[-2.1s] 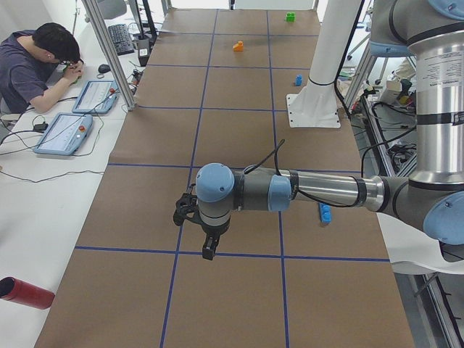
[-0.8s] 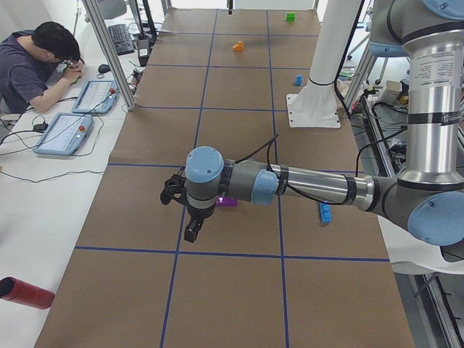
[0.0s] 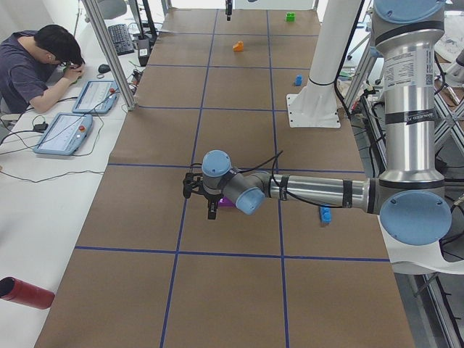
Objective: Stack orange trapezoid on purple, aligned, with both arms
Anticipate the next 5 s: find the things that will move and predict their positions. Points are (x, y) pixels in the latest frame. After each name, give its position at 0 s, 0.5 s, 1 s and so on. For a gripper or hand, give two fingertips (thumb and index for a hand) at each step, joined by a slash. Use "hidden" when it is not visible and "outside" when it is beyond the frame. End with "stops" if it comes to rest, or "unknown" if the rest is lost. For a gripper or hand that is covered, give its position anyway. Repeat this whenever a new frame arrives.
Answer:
purple trapezoid block: (226, 202) (226, 202) (226, 189) (225, 174) (225, 159) (226, 137) (227, 115) (228, 105) stops
robot's left gripper: (213, 214)/(215, 193) (224, 209)/(225, 190) (228, 207)/(229, 193) (229, 200)/(229, 193) (227, 159)/(228, 154) (227, 123)/(228, 118) (228, 110)/(228, 105) (231, 108)/(232, 104) (232, 109)/(232, 105) stops

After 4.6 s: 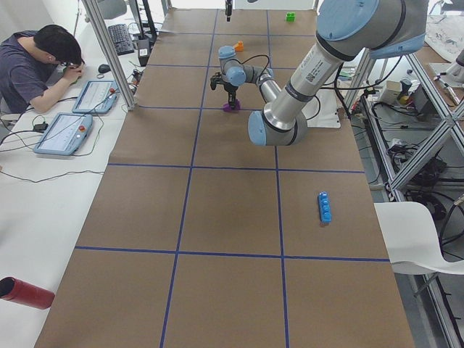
orange trapezoid block: (238, 46) (238, 46) (238, 46) (238, 46) (238, 46) (238, 46) (238, 46) (238, 47) (238, 47) (233, 51) (224, 56)
robot's left gripper: (234, 110)/(234, 106) (235, 110)/(236, 106) (235, 111)/(236, 101) (231, 108)/(233, 96) (227, 124)/(232, 111) (220, 137)/(227, 123) stops
robot's right gripper: (229, 23)/(227, 17) (229, 23)/(227, 17) (229, 23)/(227, 17) (230, 25)/(228, 19) (234, 34)/(233, 29) (238, 44)/(237, 38) (239, 48)/(239, 43) (240, 49)/(239, 45) (240, 49)/(239, 47) (236, 51)/(236, 49) (224, 57)/(224, 54)

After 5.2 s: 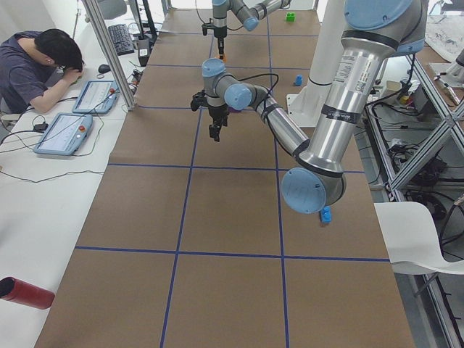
orange trapezoid block: (220, 58) (225, 74) (228, 86) hidden hidden hidden hidden hidden hidden hidden hidden
human hand on the right: (76, 68)/(72, 70) (76, 68)/(72, 70) (76, 68)/(72, 70) (76, 68)/(72, 70) (75, 62)/(71, 65) (73, 54)/(71, 60) (72, 50)/(71, 58) stops
robot's left gripper: (217, 141)/(225, 127) (211, 152)/(220, 137) stops
robot's right gripper: (222, 60)/(222, 58) (227, 79)/(227, 76) (231, 93)/(231, 89) (236, 98)/(236, 94) stops

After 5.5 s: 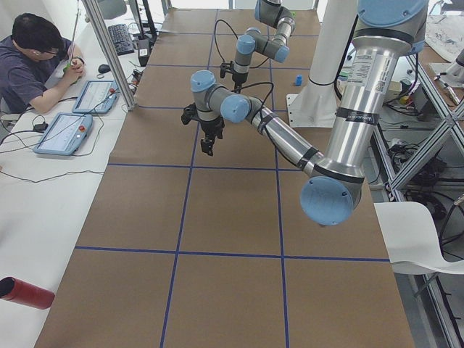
robot's left gripper: (211, 155)/(220, 140) (211, 156)/(220, 141) (211, 156)/(220, 141) (211, 156)/(220, 140) (211, 156)/(220, 140) (205, 165)/(215, 150) (188, 202)/(202, 184) (186, 249)/(199, 225) (195, 259)/(206, 233) (195, 249)/(205, 223) (194, 246)/(204, 221)
robot's right gripper: (236, 102)/(236, 98) (237, 104)/(237, 100) (238, 105)/(238, 101) (237, 106)/(238, 99) (231, 99)/(232, 89) (217, 70)/(218, 60) (215, 35)/(212, 27) (221, 12)/(217, 5) (229, 8)/(226, 2) stops

